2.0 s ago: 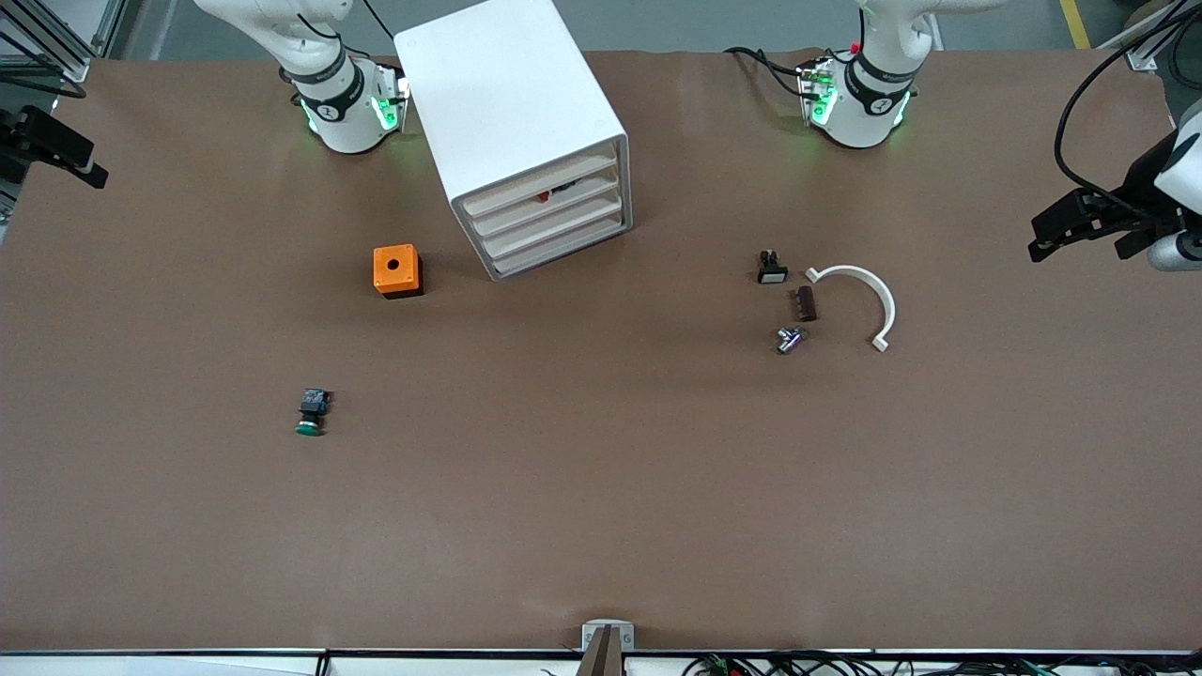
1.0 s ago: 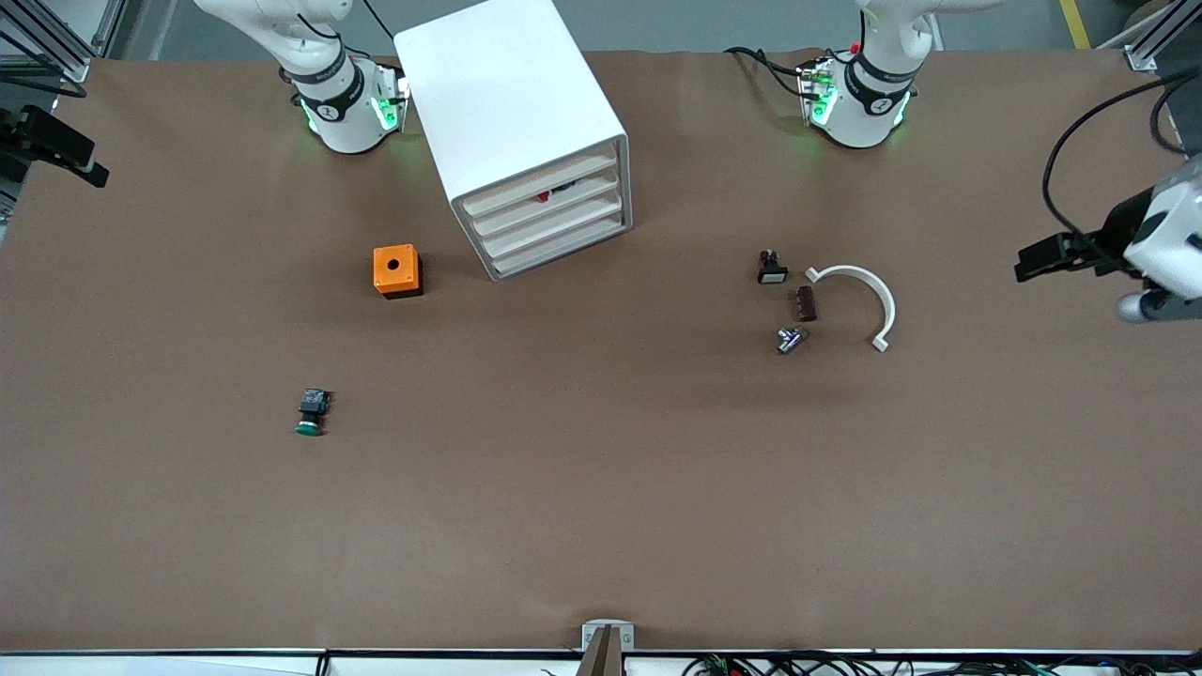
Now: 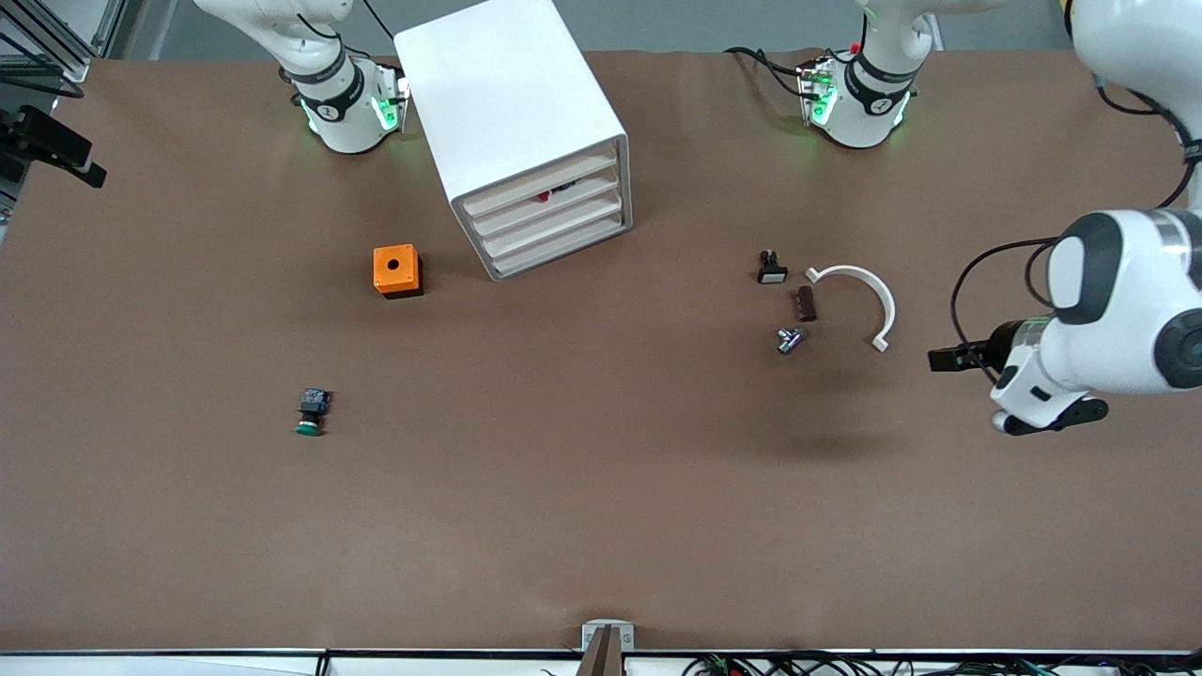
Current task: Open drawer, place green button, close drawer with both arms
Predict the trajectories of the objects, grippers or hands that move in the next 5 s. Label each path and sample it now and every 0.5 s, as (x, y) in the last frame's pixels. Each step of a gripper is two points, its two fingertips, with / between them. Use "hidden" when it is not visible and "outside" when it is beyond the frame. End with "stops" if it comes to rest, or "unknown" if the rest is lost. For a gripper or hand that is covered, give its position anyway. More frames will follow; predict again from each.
robot's left gripper: (934, 357)/(992, 345) (866, 352)/(909, 315) (800, 343)/(815, 291) (738, 336)/(737, 290) (687, 299)/(685, 260) (644, 254)/(643, 228) (629, 238)/(629, 222) (618, 238)/(618, 223) (608, 228)/(607, 213) (596, 213)/(595, 198) (590, 200)/(589, 185)
robot's right gripper: (24, 176)/(101, 181) (21, 184)/(98, 189) (71, 259)/(140, 264) (118, 365)/(181, 366) (244, 401)/(295, 406) (271, 408)/(318, 414) (283, 403)/(329, 412) (289, 401)/(335, 409) (291, 399)/(336, 406) (290, 399)/(335, 406) (307, 400)/(327, 404)

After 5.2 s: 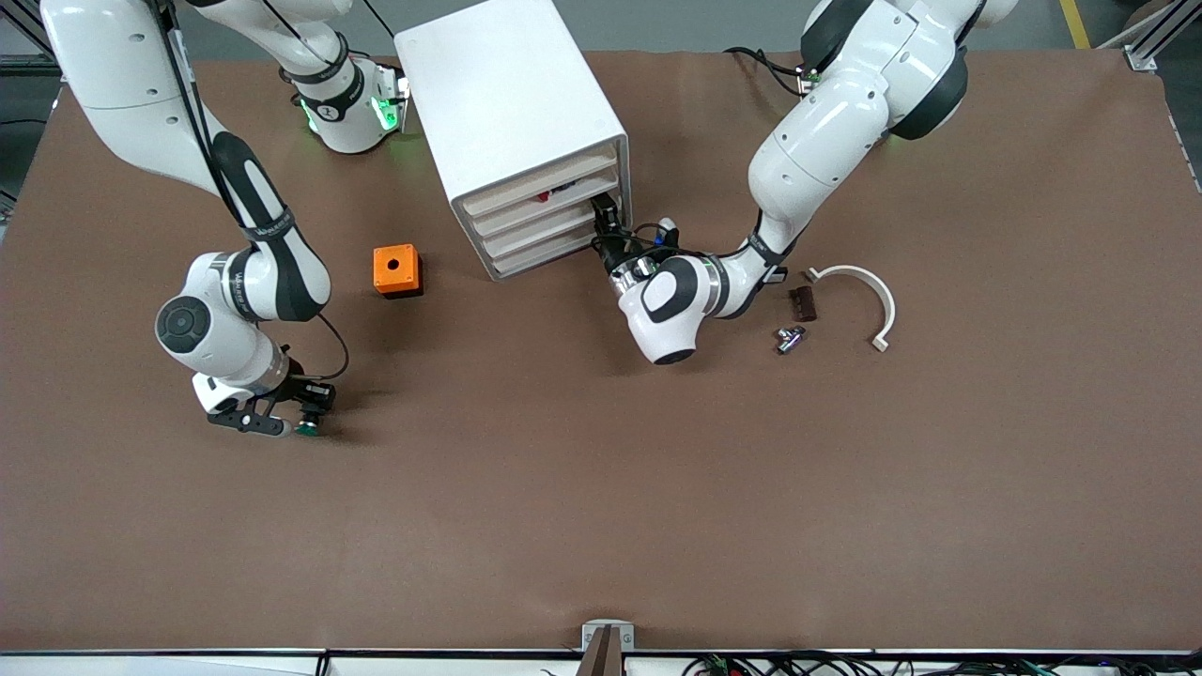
green push button: (312, 411) (312, 411) (310, 414) (322, 418) (370, 401) (446, 349) (527, 283) (547, 271) (566, 258) (582, 248) (591, 247)
white drawer: (533, 184) (533, 184) (540, 201) (550, 225) (554, 235) stops
robot's left gripper: (590, 197)/(588, 185) (590, 195)/(590, 192) (597, 210)/(597, 207) (612, 245)/(611, 241) (615, 255)/(614, 248) (621, 288)/(623, 259) (644, 325)/(657, 284) (654, 327)/(681, 287) (650, 347)/(685, 311) (632, 368)/(670, 336) (624, 374)/(665, 346)
robot's right gripper: (307, 400)/(327, 404) (307, 401)/(326, 404) (305, 402)/(325, 406) (311, 401)/(330, 406) (378, 387)/(396, 396) (452, 320)/(472, 333) (532, 260)/(551, 274) (557, 254)/(572, 269) (568, 244)/(582, 260) (583, 233)/(597, 248) (590, 229)/(604, 245)

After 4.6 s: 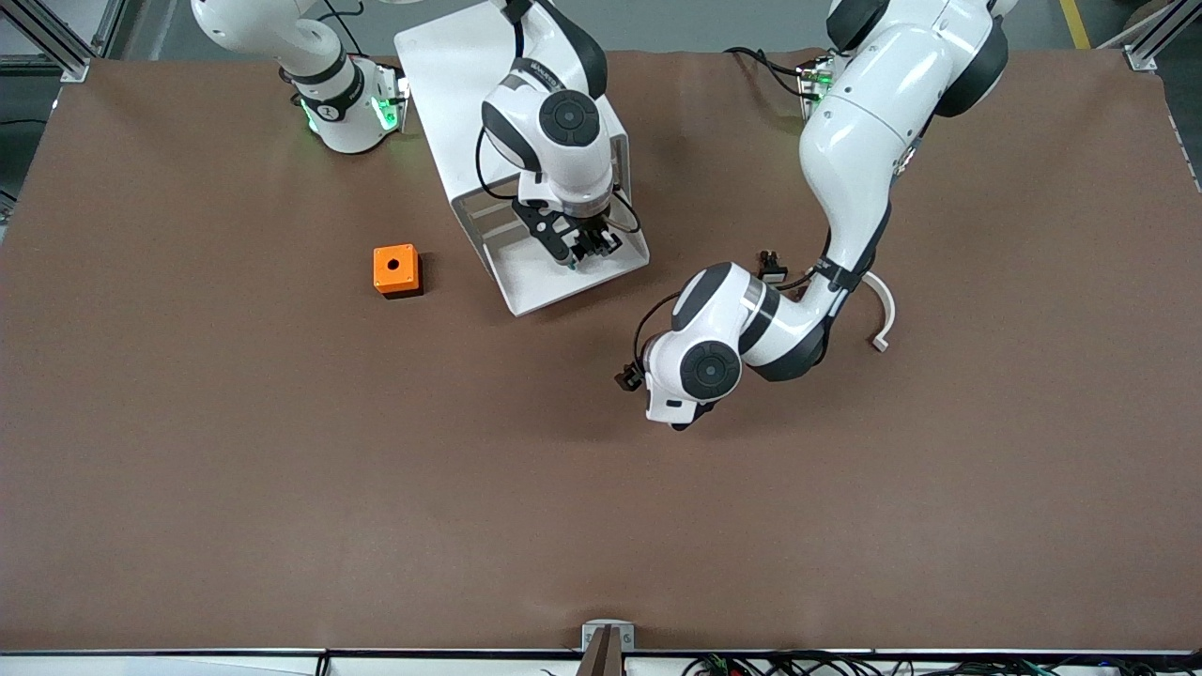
white drawer: (554, 235) (554, 235) (554, 235) (554, 235) (554, 235) (554, 235) (554, 235) (554, 235) (554, 234) (549, 220) (538, 195)
robot's left gripper: (629, 369)/(667, 337) (619, 372)/(660, 345) (598, 365)/(642, 340) (605, 368)/(648, 342) (612, 375)/(656, 349) (620, 382)/(662, 354) (610, 370)/(653, 343) (591, 333)/(636, 311) (571, 304)/(616, 285) (562, 288)/(606, 268) (548, 262)/(591, 242)
robot's right gripper: (585, 232)/(600, 247) (592, 229)/(605, 245) (599, 232)/(613, 248) (596, 222)/(623, 252) (588, 223)/(633, 247) (554, 255)/(610, 260) (430, 312)/(493, 309) (212, 312)/(283, 303) (84, 292)/(157, 287) stops

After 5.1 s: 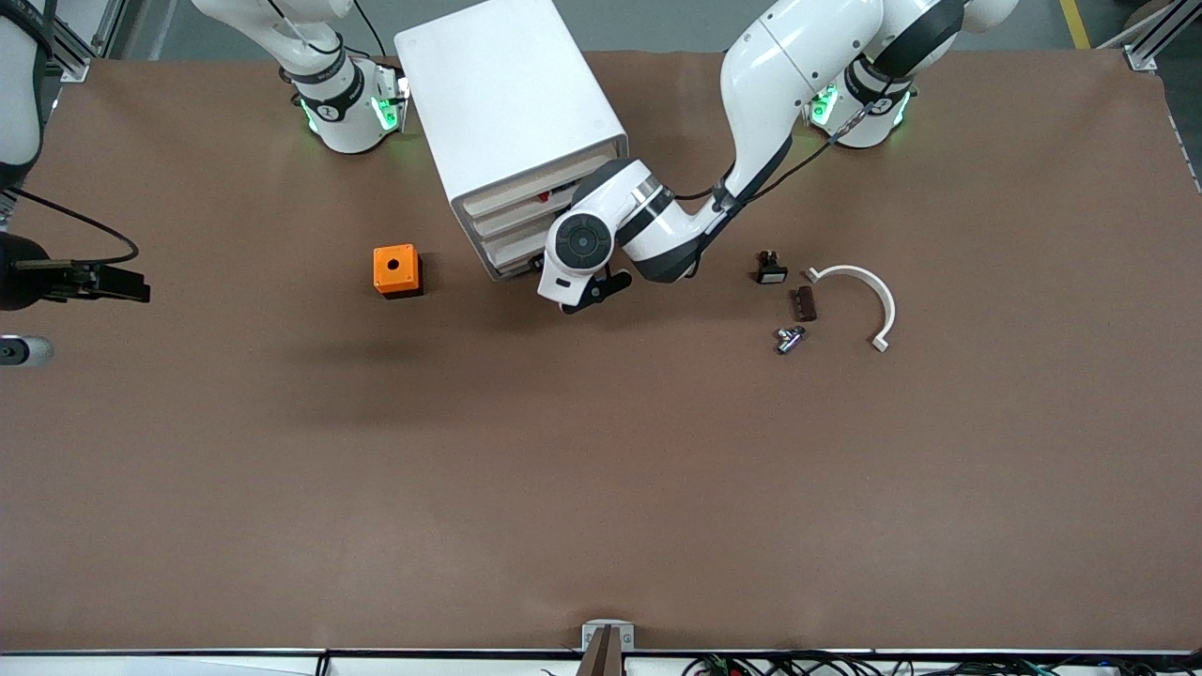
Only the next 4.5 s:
robot's left gripper: (546, 258)/(588, 237) (542, 248)/(583, 226) (553, 277)/(594, 251) (647, 360)/(688, 326) (797, 341)/(852, 315) (936, 283)/(1003, 271) (1030, 212)/(1101, 208) (1027, 234)/(1101, 232) (1051, 200)/(1132, 199) (1049, 197)/(1130, 196)
robot's right gripper: (68, 294)/(144, 294) (48, 268)/(128, 269) (19, 255)/(100, 256) (12, 250)/(90, 252) (31, 229)/(107, 231) (25, 218)/(102, 219) (24, 217)/(102, 218) (30, 215)/(108, 214) (28, 208)/(107, 207) (11, 214)/(95, 210)

